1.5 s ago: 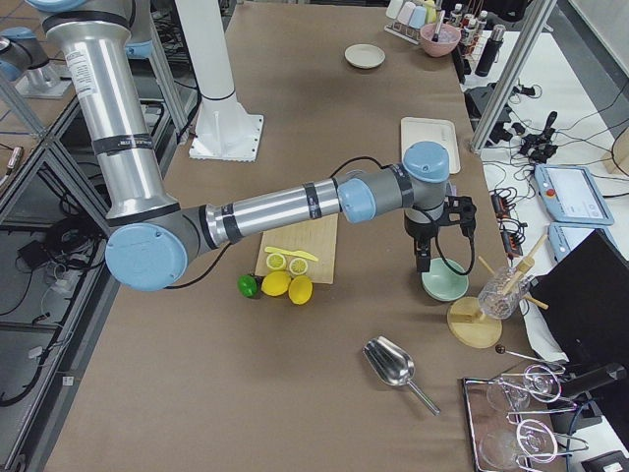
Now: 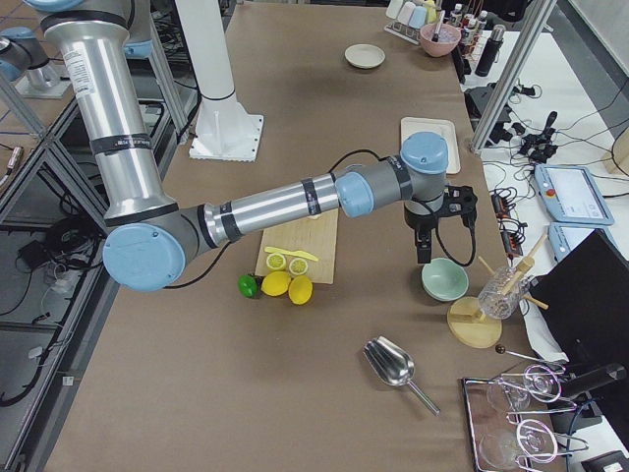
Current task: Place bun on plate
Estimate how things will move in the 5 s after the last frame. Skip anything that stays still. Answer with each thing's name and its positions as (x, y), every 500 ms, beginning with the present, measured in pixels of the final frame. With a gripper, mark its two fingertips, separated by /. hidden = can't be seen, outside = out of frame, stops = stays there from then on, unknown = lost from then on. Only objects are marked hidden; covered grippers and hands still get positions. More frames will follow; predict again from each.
round cream plate: (365, 56) (365, 56) (365, 56) (365, 56) (365, 56) (365, 56) (364, 55) (362, 53) (369, 69) (377, 84) (384, 100)
robot's left gripper: outside outside/(377, 3) (371, 15)/(368, 21) (366, 34)/(361, 40) (364, 40)/(359, 46) (363, 41)/(359, 46) (362, 45)/(361, 46) (368, 39)/(367, 39) (387, 33)/(387, 33) (395, 50)/(395, 50) (384, 83)/(384, 83)
robot's right gripper: (420, 230)/(423, 261) (420, 228)/(423, 259) (419, 228)/(421, 259) (420, 227)/(423, 258) (419, 225)/(422, 256) (419, 223)/(422, 254) (420, 220)/(424, 251) (420, 214)/(425, 245) (417, 211)/(422, 241) stops

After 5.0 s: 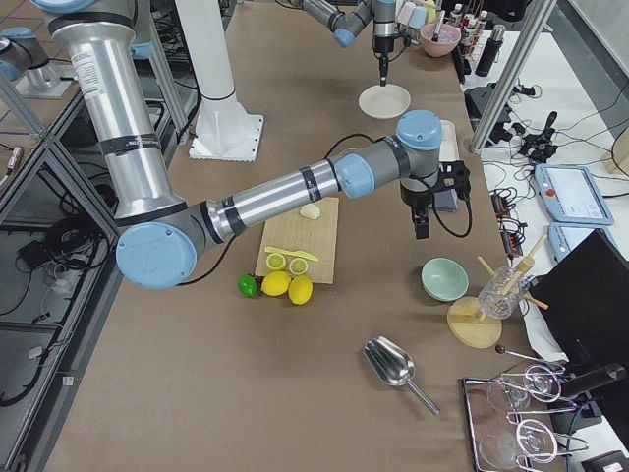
round cream plate: (384, 100) (364, 122) (344, 143) stops
small pale bun: (311, 210) (311, 210) (311, 210) (311, 210) (311, 210) (311, 210) (311, 210) (311, 210) (311, 210) (311, 210) (317, 199)
robot's left gripper: (383, 84)/(383, 84) (354, 114)/(354, 114) (344, 118)/(342, 121) (365, 90)/(362, 95) (396, 47)/(392, 52) (407, 21)/(402, 28) (407, 11)/(402, 17) (407, 3)/(402, 9) (406, 3)/(401, 9) (404, 3)/(399, 9) (400, 1)/(395, 8)
robot's right gripper: (415, 207)/(420, 237) (411, 206)/(417, 234) (411, 205)/(417, 234) (409, 199)/(415, 226) (396, 191)/(401, 218) (371, 181)/(374, 204) (342, 180)/(340, 202) (322, 190)/(318, 208) (313, 201)/(309, 219) (312, 201)/(308, 218) (309, 207)/(308, 215)

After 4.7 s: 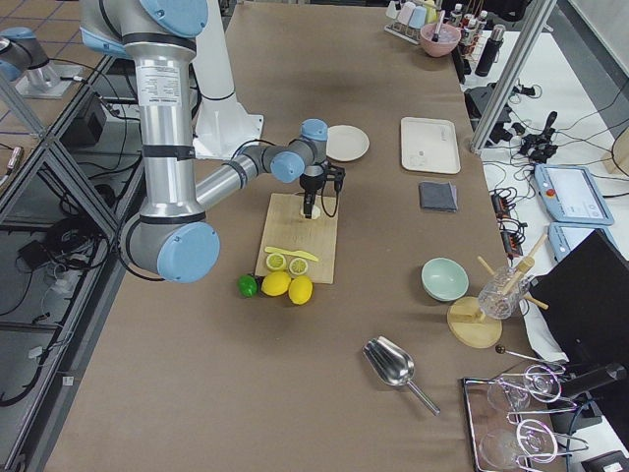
small pale bun: (311, 210) (323, 189) (335, 167) (342, 154) (347, 142) (348, 134) (335, 134) (330, 134) stops
robot's left gripper: (403, 2)/(398, 9) (399, 1)/(394, 7) (399, 1)/(393, 8) (399, 3)/(394, 9) (401, 2)/(395, 8) (400, 2)/(395, 8) (399, 2)/(394, 8) (399, 2)/(394, 8) outside/(395, 5) outside outside
robot's right gripper: (311, 203)/(308, 218) (311, 204)/(311, 206) (331, 171)/(330, 173) (348, 139)/(349, 141) (353, 130)/(354, 132) (348, 133)/(348, 135) (339, 122)/(342, 135) (339, 111)/(344, 130) (365, 125)/(368, 145) (402, 150)/(407, 172) (422, 189)/(432, 213)

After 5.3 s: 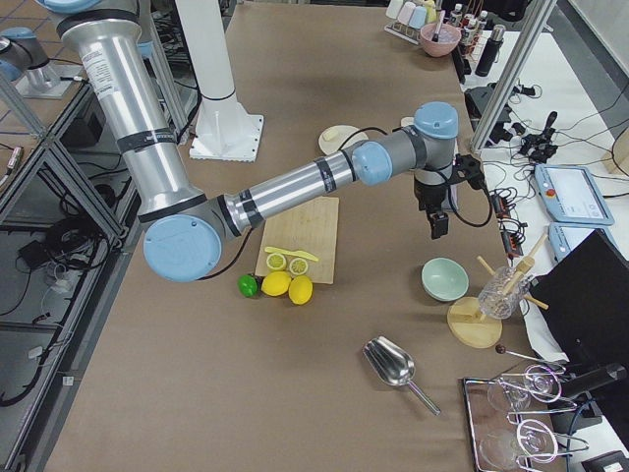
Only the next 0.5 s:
robot's right gripper: (423, 211)/(435, 238) (418, 232)/(430, 260)

